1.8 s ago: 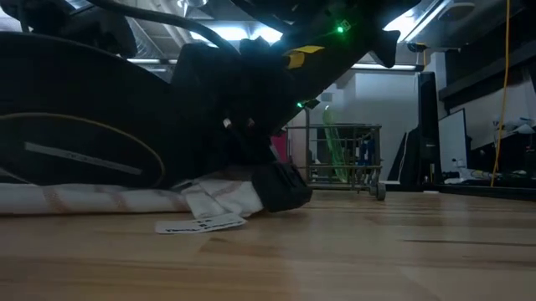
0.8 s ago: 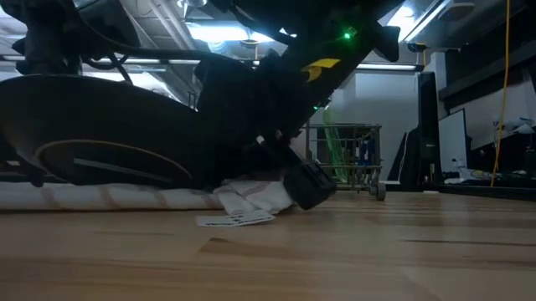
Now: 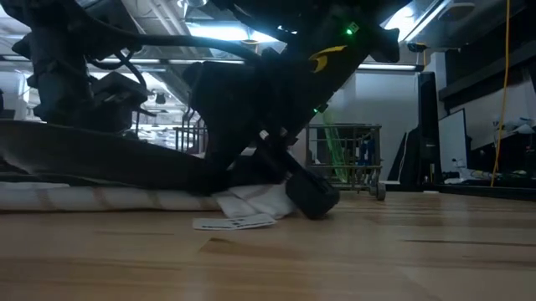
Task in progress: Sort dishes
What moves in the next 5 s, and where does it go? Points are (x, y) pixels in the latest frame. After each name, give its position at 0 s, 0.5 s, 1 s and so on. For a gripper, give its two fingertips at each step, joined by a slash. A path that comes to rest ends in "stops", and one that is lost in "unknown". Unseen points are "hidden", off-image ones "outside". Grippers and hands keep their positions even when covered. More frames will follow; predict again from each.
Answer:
red floral plate: (96, 158) (97, 165) (97, 172) (103, 176) (111, 180) (152, 171) (158, 173) (173, 171) (193, 106) (207, 50) (224, 18)
striped white towel: (151, 187) (152, 187) (152, 187) (157, 187) (162, 186) (171, 183) (173, 182) (178, 182) stops
robot's left gripper: (87, 188)/(106, 178) (76, 187)/(89, 174) (66, 184)/(73, 179) (66, 183)/(69, 180) (84, 177)/(87, 174) (105, 160)/(106, 159) (113, 160)/(113, 160) (132, 149)/(132, 149) (148, 109)/(148, 109) (158, 68)/(158, 68) (181, 40)/(181, 40)
robot's right gripper: (207, 208)/(199, 198) (209, 210)/(201, 201) (210, 204)/(203, 193) (214, 198)/(200, 177) (226, 187)/(209, 168) (266, 186)/(244, 171) (284, 190)/(261, 178) (262, 129)/(241, 114) (255, 83)/(237, 70) (266, 17)/(253, 6) outside

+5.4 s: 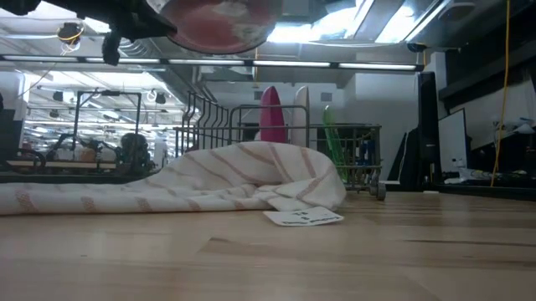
red floral plate: (219, 12) (219, 48) (251, 53) (251, 70) (251, 80) (249, 83) (248, 85) (247, 86) (252, 91) (250, 94) (256, 104)
robot's left gripper: (175, 30)/(175, 30) (180, 44)/(180, 44) (218, 34)/(218, 34) (223, 48)/(223, 48) (220, 59)/(220, 59) (219, 60)/(219, 60) (221, 60)/(221, 60) (222, 58)/(224, 59) (234, 63)/(240, 63) (235, 55)/(242, 56) (232, 41)/(239, 43)
robot's right gripper: outside (331, 9)/(328, 4) (341, 74)/(337, 70) (344, 107)/(340, 104) (318, 94)/(313, 91) (290, 67)/(287, 62) (270, 82)/(268, 77) (266, 83)/(265, 82) (269, 89)/(268, 88) (270, 85)/(269, 84) (274, 84)/(273, 83)

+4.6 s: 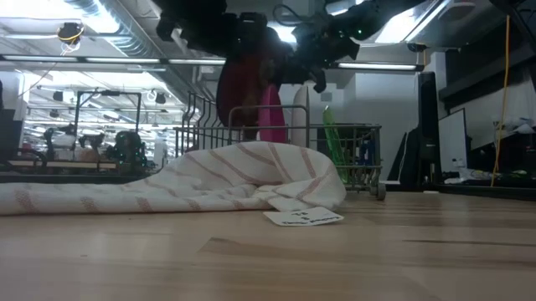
red floral plate: (249, 94) (258, 107) (268, 119) (276, 119) (281, 106) (280, 110) (279, 113) (278, 118) (279, 124) (278, 125) (272, 125)
pink plate: (272, 131) (274, 131) (277, 131) (279, 130) stops
robot's left gripper: (233, 52)/(240, 53) (228, 36)/(235, 37) (221, 32)/(226, 33) (221, 36)/(224, 36) stops
robot's right gripper: (270, 82)/(269, 81) (277, 89)/(276, 88) (284, 101)/(283, 100) (282, 93)/(281, 92) (292, 81)/(291, 79) (288, 77)/(286, 75) (287, 80)/(286, 78) (286, 93)/(284, 91) (286, 98)/(285, 96) (289, 101)/(283, 96) (279, 92)/(273, 84)

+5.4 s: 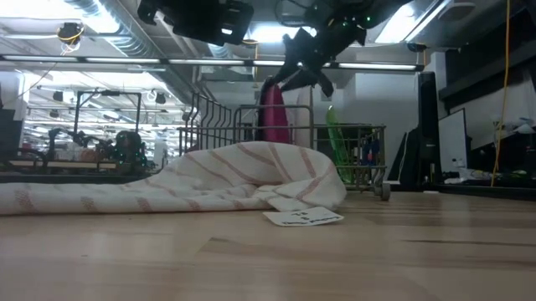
red floral plate: (271, 125) (279, 127) stops
pink plate: (277, 130) (284, 130) (298, 139) (310, 148) stops
white plate: (303, 131) (303, 131) (324, 137) (344, 142) stops
translucent green plate: (339, 145) (339, 145) (344, 149) (348, 154) stops
robot's left gripper: (219, 39)/(222, 40) (201, 7)/(204, 7) outside (135, 3)/(137, 2) (123, 30)/(125, 29) (114, 41)/(114, 39) (110, 48)/(110, 46) (109, 48)/(109, 45) (126, 36)/(126, 33) outside (154, 24)/(153, 22)
robot's right gripper: (280, 91)/(275, 83) (292, 53)/(289, 46) (319, 23)/(314, 21) (328, 16)/(322, 17) outside outside (410, 1)/(406, 4) (394, 59)/(389, 60) (394, 62)/(389, 64) (397, 63)/(390, 64) (397, 66)/(391, 67)

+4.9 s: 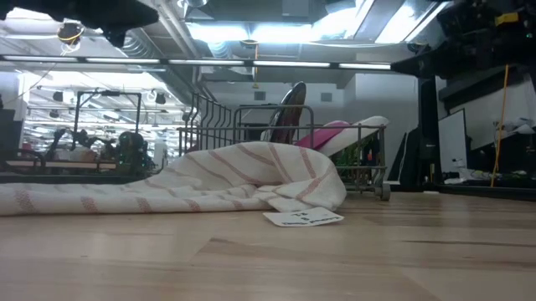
red floral plate: (283, 128) (283, 128) (283, 128) (283, 128) (283, 128) (278, 127) (272, 126) stops
robot's left gripper: (159, 20)/(158, 18) (139, 43)/(138, 41) (135, 46)/(134, 44) (135, 55)/(134, 53) stops
robot's right gripper: (397, 65)/(391, 66) (399, 72)/(392, 73) (397, 97)/(392, 97) (394, 99)/(390, 99) (371, 94)/(370, 93) (325, 97)/(325, 95) (288, 94)/(288, 90) (277, 103)/(276, 99) (276, 103)/(276, 99) (319, 111)/(315, 107) (351, 125)/(342, 120)

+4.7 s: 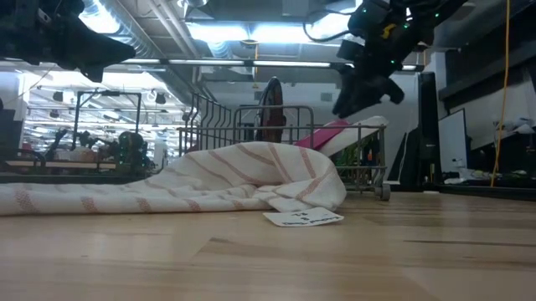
red floral plate: (270, 125) (270, 125) (272, 126) (283, 128) (283, 128) (280, 128) (275, 128) (273, 128) (267, 127) (258, 125) (256, 125)
wire dish rack: (282, 154) (282, 154) (282, 154) (281, 154) (281, 154) (278, 154) (273, 154) (273, 154) (273, 154) (271, 154) (268, 154)
pink plate: (310, 148) (310, 147) (310, 147) (310, 147) (310, 148) (306, 147) (295, 142) (285, 137) (278, 134) (268, 131) (267, 131)
white plate: (344, 142) (344, 142) (344, 142) (343, 142) (343, 142) (339, 142) (333, 142) stops
translucent green plate: (348, 154) (348, 154) (348, 154) (348, 154) (348, 154) (344, 154) (339, 154) (339, 154) (339, 154) (337, 154) (334, 154)
robot's right gripper: (338, 117)/(333, 113) (354, 126)/(344, 119) (347, 122)/(337, 114) (346, 121)/(336, 113) (356, 126)/(346, 119) (348, 129)/(338, 122) (324, 116)/(316, 107) (296, 113)/(290, 103) (281, 100)/(277, 89) (261, 104)/(257, 94) (262, 103)/(258, 93)

